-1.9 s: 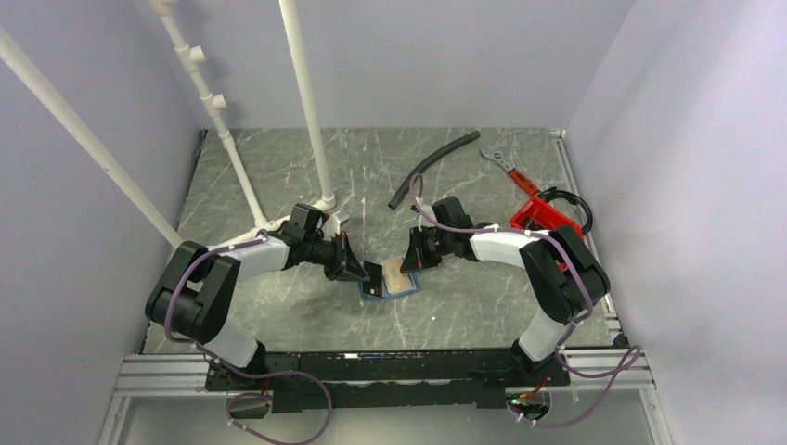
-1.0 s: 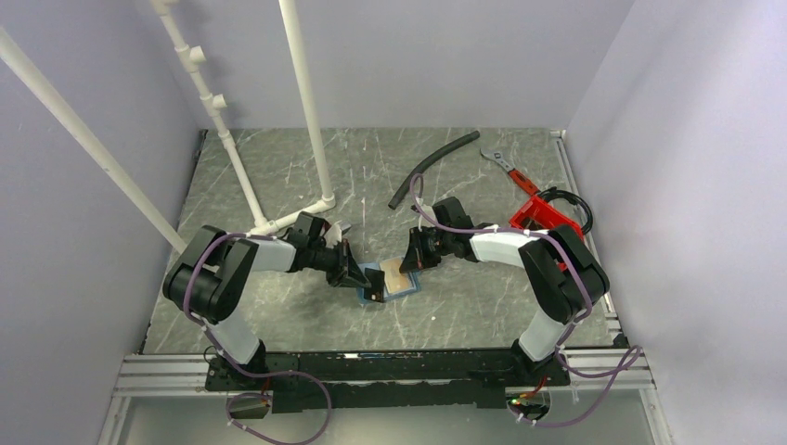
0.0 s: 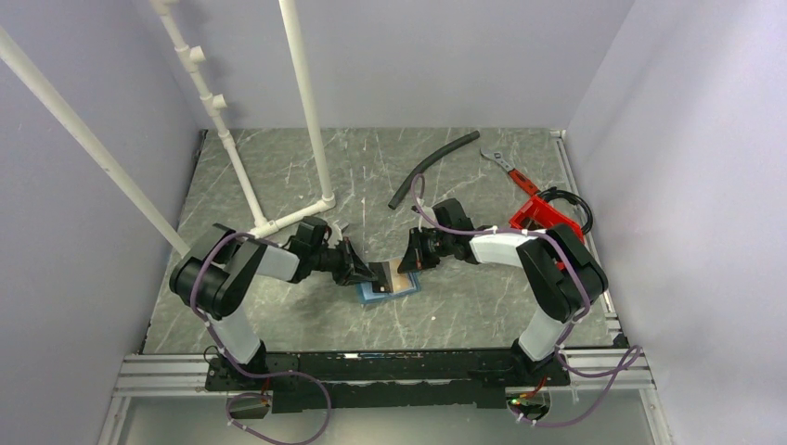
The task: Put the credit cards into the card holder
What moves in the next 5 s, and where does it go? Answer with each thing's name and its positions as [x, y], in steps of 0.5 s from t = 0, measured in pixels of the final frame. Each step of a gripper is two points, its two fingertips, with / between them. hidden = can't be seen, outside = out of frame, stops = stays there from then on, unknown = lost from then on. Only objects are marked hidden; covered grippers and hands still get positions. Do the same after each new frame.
robot's left gripper: [377, 279]/[377, 279] [379, 278]/[379, 278] [382, 281]/[393, 275] [385, 280]/[399, 275] [383, 282]/[404, 276] [373, 265]/[399, 259] [376, 281]/[397, 273] [383, 277]/[400, 270] [381, 275]/[404, 268] [376, 249]/[404, 246] [381, 255]/[408, 263]
robot's right gripper: [399, 271]/[399, 271] [411, 270]/[414, 270] [407, 276]/[407, 276] [405, 277]/[405, 277] [409, 273]/[411, 273] [454, 228]/[474, 233] [406, 259]/[413, 260] [405, 268]/[406, 268] [409, 267]/[413, 268] [531, 221]/[564, 240] [555, 238]/[584, 257]

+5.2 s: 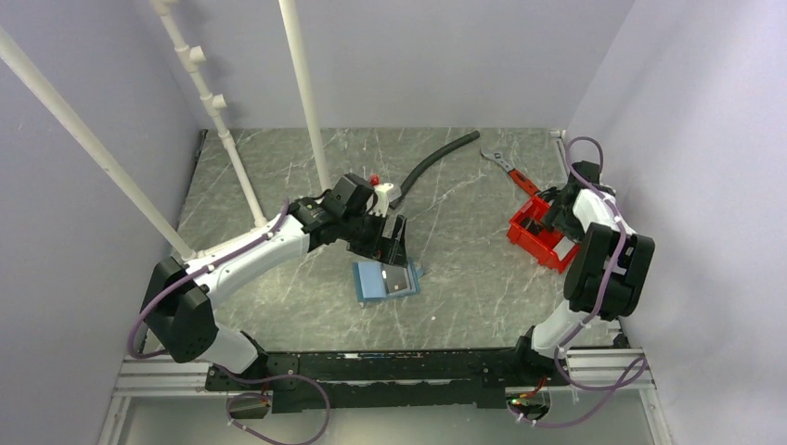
robot's right gripper: [554, 233]/[582, 251] [558, 244]/[582, 259] [570, 243]/[581, 251] [575, 248]/[577, 249] [566, 241]/[585, 255] [556, 248]/[578, 264] [562, 252]/[575, 261] [557, 249]/[576, 262] [559, 243]/[577, 255] [562, 247]/[577, 256] [567, 248]/[575, 252]

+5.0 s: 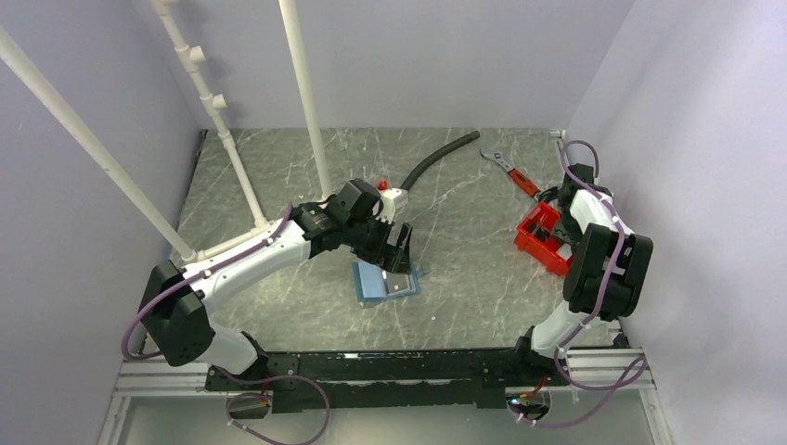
gold credit card with black stripe: hidden hidden hidden hidden [560, 248] [531, 232] [518, 227] stops
red plastic bin: [550, 238] [550, 238] [550, 238] [550, 239] [544, 237] [517, 221] [504, 213] stops
robot's left gripper: [383, 258]/[410, 270] [383, 258]/[410, 270] [383, 258]/[410, 270] [384, 258]/[411, 270] [385, 259]/[412, 271] [384, 257]/[410, 269] [378, 255]/[405, 259] [388, 250]/[416, 250] stops
robot's right gripper: [567, 248]/[575, 252] [568, 247]/[576, 252] [562, 249]/[578, 257] [553, 242]/[574, 251] [530, 228]/[550, 237] [485, 207]/[504, 218] [489, 210]/[514, 224] [476, 204]/[502, 220] [489, 204]/[516, 218] [494, 206]/[512, 218] [513, 217]/[513, 217]

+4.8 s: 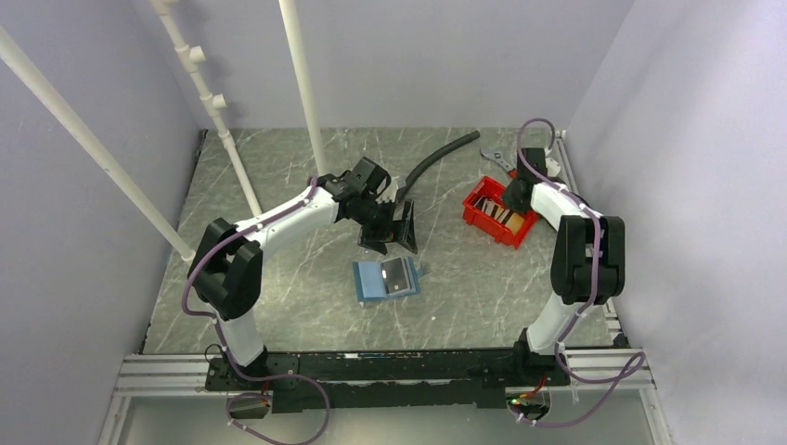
gold credit card with black stripe: [514, 222] [513, 222] [512, 222] [512, 221] [507, 217] [507, 217] [508, 217] [509, 209] [507, 202] [498, 205] [479, 215]
red plastic bin: [499, 213] [498, 213] [498, 213] [497, 214] [497, 214] [498, 215] [498, 215] [498, 215] [499, 215] [490, 215] [473, 218]
robot's left gripper: [387, 252]/[416, 251] [389, 253]/[417, 251] [389, 252]/[417, 250] [389, 252]/[417, 250] [399, 243]/[427, 242] [437, 198]/[463, 201] [460, 202]/[483, 211] [480, 193]/[500, 202] [485, 205]/[498, 211] [467, 206]/[482, 212] [443, 212]/[464, 215]
robot's right gripper: [508, 206]/[508, 206] [499, 212]/[518, 224] [498, 210]/[510, 219] [506, 211]/[517, 223] [500, 206]/[509, 219] [502, 203]/[508, 218] [507, 202]/[509, 218] [509, 192]/[512, 208] [503, 182]/[511, 196] [501, 187]/[509, 200] [467, 205]/[477, 217]

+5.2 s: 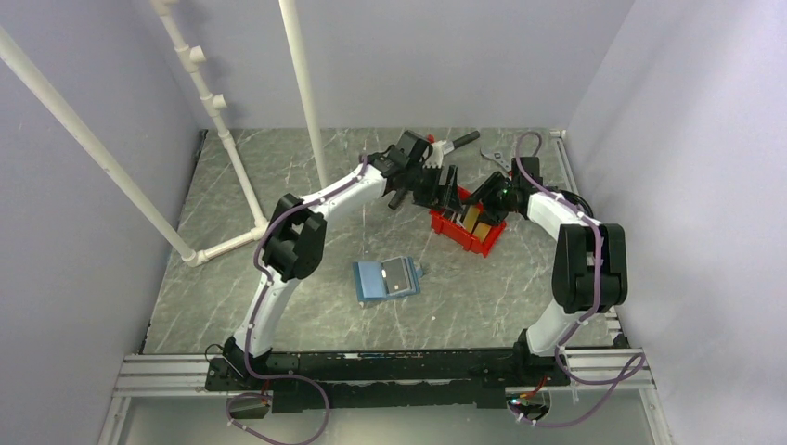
gold credit card with black stripe: [471, 216] [468, 208] [466, 205] stops
robot's left gripper: [441, 210]/[462, 212] [455, 210]/[464, 211] [456, 206]/[456, 206] [452, 206]/[452, 206] [456, 209]/[457, 209] [457, 209]/[457, 209] [455, 219]/[455, 219] stops
robot's right gripper: [464, 204]/[474, 216] [460, 190]/[470, 202] [470, 190]/[489, 204] [470, 197]/[479, 207] [466, 203]/[470, 210] stops

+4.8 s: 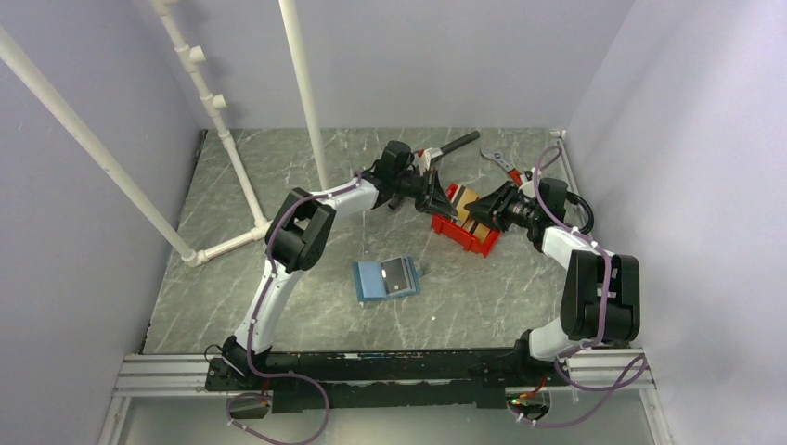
gold credit card with black stripe: [464, 203] [464, 203] [464, 203] [464, 203] [465, 207] [468, 212] [473, 206] [445, 226] [406, 263] [397, 280] [391, 276]
robot's left gripper: [457, 215]/[457, 215] [457, 218]/[457, 217] [458, 216]/[458, 216] [457, 218]/[457, 218] [456, 221]/[458, 219] [450, 225]/[458, 217] [446, 217]/[463, 205] [415, 223]/[437, 215] [374, 279]/[377, 278] [366, 290]/[366, 290] [365, 292]/[365, 292]
robot's right gripper: [465, 206]/[469, 212] [469, 203]/[471, 209] [469, 202]/[471, 205] [470, 200]/[470, 200] [470, 203]/[470, 203] [474, 208]/[474, 208] [483, 199]/[483, 199] [469, 206]/[469, 206] [406, 261]/[406, 261] [398, 270]/[398, 270] [394, 269]/[394, 269]

